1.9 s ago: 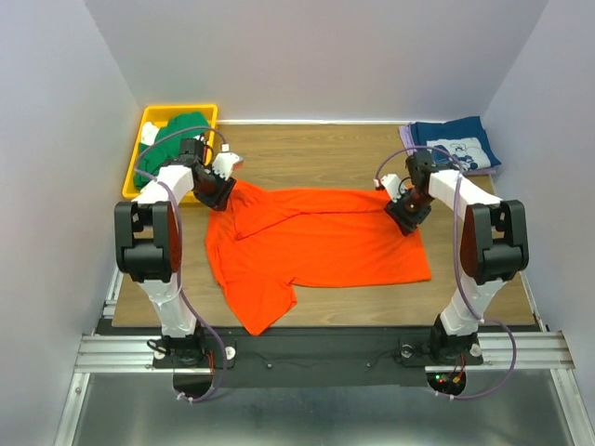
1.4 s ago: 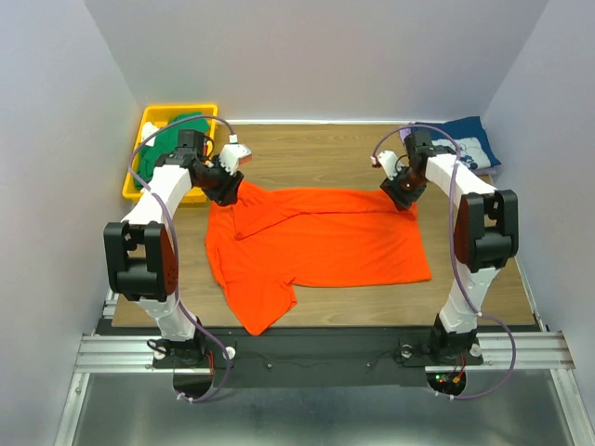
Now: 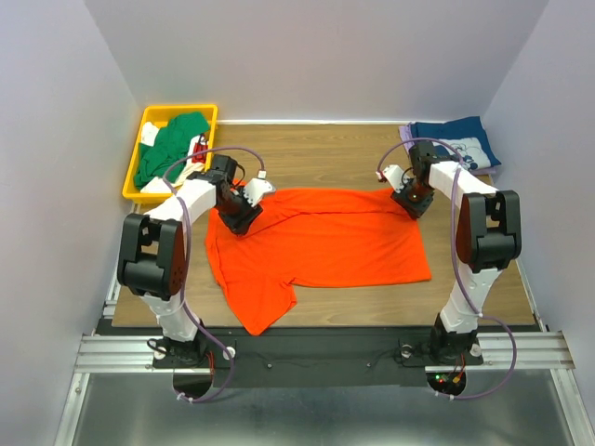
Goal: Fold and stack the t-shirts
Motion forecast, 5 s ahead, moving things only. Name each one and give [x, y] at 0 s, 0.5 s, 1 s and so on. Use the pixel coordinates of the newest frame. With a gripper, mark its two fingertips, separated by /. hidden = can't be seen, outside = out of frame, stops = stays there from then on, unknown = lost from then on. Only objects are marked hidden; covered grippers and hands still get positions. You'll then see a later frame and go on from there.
orange t-shirt: [308, 245] [308, 237] [309, 229] [310, 221] [308, 231] [308, 237] [308, 242] stops
robot's left gripper: [240, 223]/[247, 233] [241, 228]/[241, 228] [229, 145]/[229, 145] [227, 130]/[227, 130] [228, 157]/[228, 157] [222, 177]/[222, 177] [223, 213]/[223, 213] [229, 226]/[229, 226] [225, 198]/[230, 205] [227, 174]/[235, 179] [228, 178]/[231, 180]
robot's right gripper: [414, 218]/[416, 214] [417, 209]/[417, 209] [416, 160]/[416, 160] [415, 150]/[415, 150] [412, 169]/[412, 169] [415, 175]/[415, 175] [412, 203]/[412, 203] [411, 204]/[411, 204] [407, 184]/[417, 172] [392, 187]/[401, 180] [399, 186]/[399, 186]

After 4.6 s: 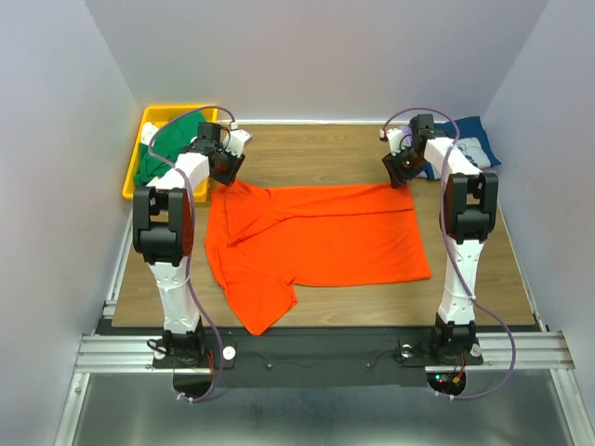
robot's left gripper: [227, 177]/[234, 181] [227, 181]/[229, 181] [224, 180]/[233, 185] [241, 217]/[250, 227] [245, 227]/[251, 235] [247, 231]/[251, 236] [250, 235]/[250, 235] [259, 241]/[259, 241] [254, 227]/[258, 232] [224, 169]/[230, 175] [224, 182]/[229, 188]
robot's right gripper: [393, 187]/[401, 180] [400, 187]/[400, 187] [402, 192]/[411, 185] [395, 190]/[403, 184] [394, 190]/[401, 185] [395, 190]/[402, 185] [395, 190]/[402, 185] [396, 190]/[402, 185] [396, 190]/[402, 186] [392, 192]/[399, 187] [392, 196]/[397, 192]

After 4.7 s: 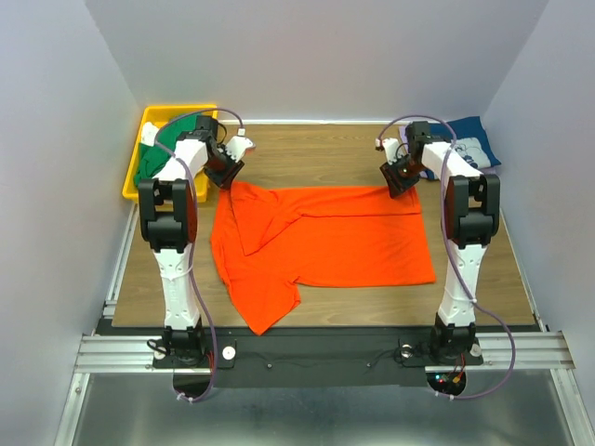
orange t-shirt: [312, 243] [312, 243] [312, 241] [311, 236] [312, 233] stops
robot's left gripper: [224, 182]/[230, 188] [225, 185]/[231, 191] [220, 183]/[220, 183] [218, 176]/[220, 177] [219, 153]/[229, 161] [268, 194]/[278, 203] [276, 199]/[287, 207] [277, 205]/[286, 212] [274, 200]/[285, 208] [288, 210]/[295, 217] [283, 209]/[288, 215]
robot's right gripper: [391, 197]/[397, 192] [393, 196]/[399, 192] [397, 195]/[403, 191] [398, 187]/[405, 182] [400, 187]/[410, 180] [402, 199]/[410, 193] stops

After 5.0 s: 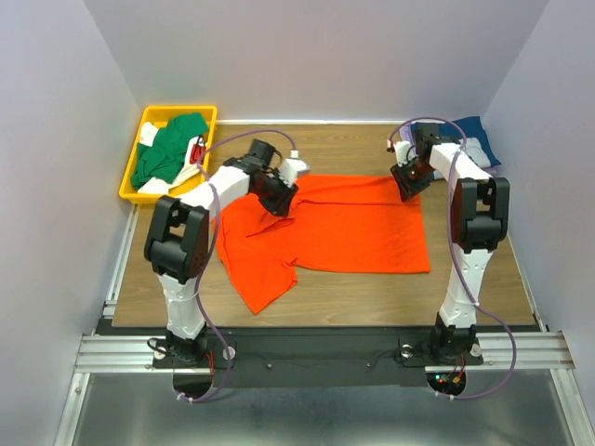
orange t-shirt: [312, 230] [313, 227] [314, 222] [314, 221] [314, 221] [314, 221] [314, 221] [313, 222] [311, 224] [310, 223] [310, 216]
robot's left gripper: [283, 209]/[288, 215] [250, 206]/[256, 211] [252, 199]/[261, 207] [229, 220]/[235, 230] [222, 237]/[228, 248] [222, 243]/[226, 252] [241, 244]/[243, 256] [220, 248]/[224, 261] [224, 256]/[224, 256] [221, 262]/[221, 262] [221, 235]/[221, 235]
robot's right gripper: [403, 200]/[409, 197] [402, 198]/[407, 196] [397, 198]/[413, 190] [419, 238]/[427, 229] [424, 263]/[429, 252] [428, 257]/[428, 257] [429, 257]/[429, 257] [430, 256]/[430, 256] [430, 256]/[430, 256] [436, 251]/[436, 251] [431, 219]/[431, 219]

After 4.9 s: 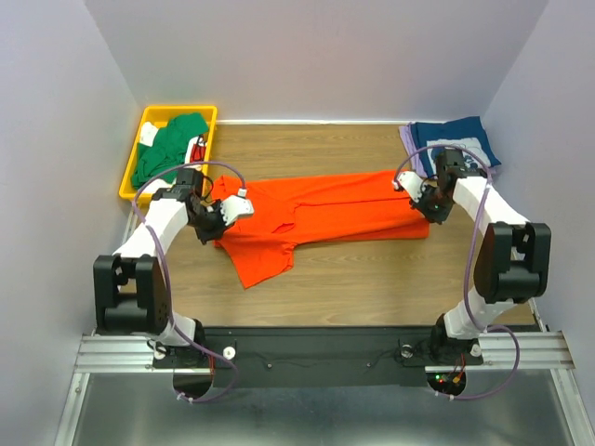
orange t-shirt: [311, 216] [308, 211] [307, 207] [307, 207] [307, 207] [311, 219] [316, 228] [316, 227] [317, 227] [319, 223] [319, 222]
robot's left gripper: [221, 237]/[221, 237] [224, 223]/[224, 223] [220, 218]/[222, 222] [211, 205]/[216, 210] [218, 224]/[221, 227] [216, 233]/[219, 236] [223, 229]/[227, 240] [264, 275]/[264, 286] [270, 278]/[270, 278] [265, 218]/[265, 218] [254, 197]/[254, 197]
robot's right gripper: [431, 221]/[431, 221] [421, 206]/[421, 206] [414, 205]/[421, 196] [416, 196]/[420, 192] [408, 221]/[411, 218] [418, 232]/[421, 230] [421, 233]/[430, 224] [417, 224]/[427, 215] [417, 225]/[427, 216] [416, 225]/[426, 217] [415, 220]/[424, 212]

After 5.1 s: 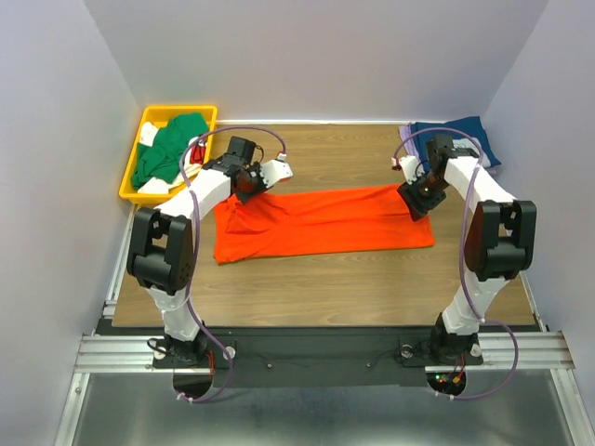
orange t-shirt: [319, 222] [318, 221] [319, 222] [319, 222] [320, 222] [321, 223] [323, 230] [333, 224] [335, 221] [324, 235] [324, 240]
robot's left gripper: [253, 194]/[253, 194] [256, 190]/[256, 190] [272, 233]/[273, 234] [271, 211]/[274, 218] [288, 215]/[290, 218] [278, 201]/[284, 207] [261, 232]/[264, 233] [266, 204]/[267, 205] [266, 160]/[271, 163] [272, 173]/[276, 175] [282, 184]/[285, 186]
robot's right gripper: [414, 220]/[424, 212] [410, 222]/[420, 214] [410, 222]/[420, 214] [408, 222]/[418, 214] [406, 222]/[414, 216] [400, 222]/[408, 217] [404, 252]/[408, 249] [402, 220]/[406, 216] [397, 236]/[400, 233] [373, 283]/[375, 280] [358, 276]/[361, 269]

